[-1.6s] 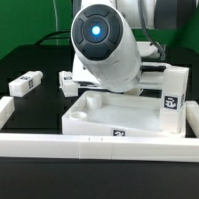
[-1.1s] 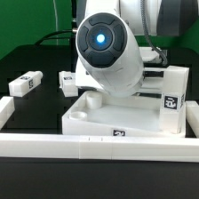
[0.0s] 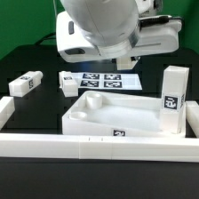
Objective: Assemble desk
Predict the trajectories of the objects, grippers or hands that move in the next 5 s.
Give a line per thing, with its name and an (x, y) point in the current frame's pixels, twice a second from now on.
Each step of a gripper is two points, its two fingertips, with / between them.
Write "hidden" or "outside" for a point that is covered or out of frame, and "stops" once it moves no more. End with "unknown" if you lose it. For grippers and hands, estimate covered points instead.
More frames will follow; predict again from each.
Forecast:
white table leg: (127, 62) (123, 62) (118, 62) (109, 57) (103, 59) (93, 63) (80, 67) (76, 70) (71, 73) (72, 75) (69, 77)
gripper: (116, 60)/(131, 59) (113, 61)/(128, 59) (108, 55)/(124, 52) (95, 37)/(112, 35) (100, 36)/(118, 34) (75, 32)/(94, 31) (65, 36)/(84, 36) (56, 36)/(75, 38) (59, 39)/(77, 40) (60, 39)/(78, 41) (57, 41)/(75, 44)

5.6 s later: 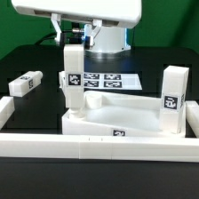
white table leg: (74, 80) (73, 78) (76, 76) (77, 80) (77, 83) (74, 84) (73, 84) (73, 84) (73, 84) (72, 84) (69, 85)
white square tabletop: (125, 116) (125, 116) (125, 116) (125, 115) (125, 115) (121, 116) stops
white table leg: (174, 100) (174, 100) (174, 100) (173, 100) (171, 100) (169, 100) stops
gripper: (65, 45)/(82, 48) (63, 44)/(81, 47) (67, 42)/(84, 44) (68, 47)/(85, 49) (68, 51)/(86, 54) (65, 52)/(82, 55) (55, 50)/(91, 56) (50, 41)/(90, 47) (51, 42)/(92, 47) (68, 50)/(109, 49) (56, 47)/(98, 45)

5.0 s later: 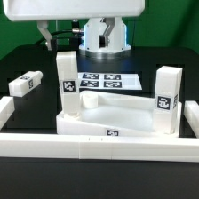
white table leg: (69, 85) (69, 85) (69, 85) (69, 85) (69, 85) (70, 85) (74, 86) (80, 87) (89, 89) (91, 89) (91, 89)
white square tabletop: (120, 116) (120, 116) (120, 116) (120, 116) (119, 116) (121, 116) (127, 116) (132, 116) (138, 116) stops
white table leg: (167, 100) (167, 100) (167, 100) (167, 100) (167, 100) (169, 100) (177, 99) (183, 97) (189, 95) stops
gripper: (56, 47)/(98, 45) (55, 46)/(97, 44) (42, 58)/(83, 55) (50, 63)/(83, 61) (57, 64)/(76, 63) (58, 63)/(76, 64) (60, 63)/(75, 66) (68, 64)/(77, 67) (82, 63)/(85, 68) (88, 63)/(88, 68) (84, 61)/(99, 70)

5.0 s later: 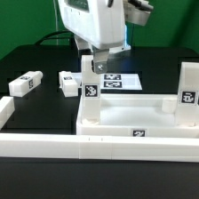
white table leg: (91, 89) (91, 89) (91, 89) (91, 89) (92, 89) (91, 89) (90, 89) (92, 89) (94, 90) stops
gripper: (84, 61)/(99, 70) (80, 63)/(110, 69) (75, 65)/(115, 67) (71, 69)/(113, 67) (73, 70)/(107, 68) (81, 69)/(99, 69) (81, 69)/(99, 70) (83, 68)/(96, 71) (90, 68)/(98, 73) (91, 66)/(103, 75) (84, 66)/(111, 75)

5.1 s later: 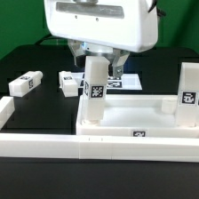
white table leg: (95, 90) (95, 90) (95, 90) (95, 90) (95, 90) (94, 90) (93, 90) (92, 90) stops
gripper: (84, 67)/(111, 75) (80, 69)/(118, 74) (78, 73)/(119, 73) (77, 75)/(116, 74) (87, 74)/(105, 74) (84, 74)/(102, 74) (84, 74)/(101, 76) (84, 73)/(98, 77) (85, 74)/(95, 77) (83, 72)/(99, 79) (78, 72)/(111, 78)

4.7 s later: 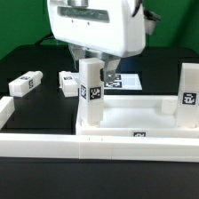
gripper: (82, 71)/(106, 79) (76, 72)/(113, 77) (74, 74)/(115, 75) (72, 77)/(112, 74) (72, 77)/(107, 73) (82, 76)/(98, 74) (80, 75)/(98, 75) (83, 74)/(100, 76) (85, 74)/(99, 77) (86, 74)/(93, 78) (86, 72)/(102, 81)

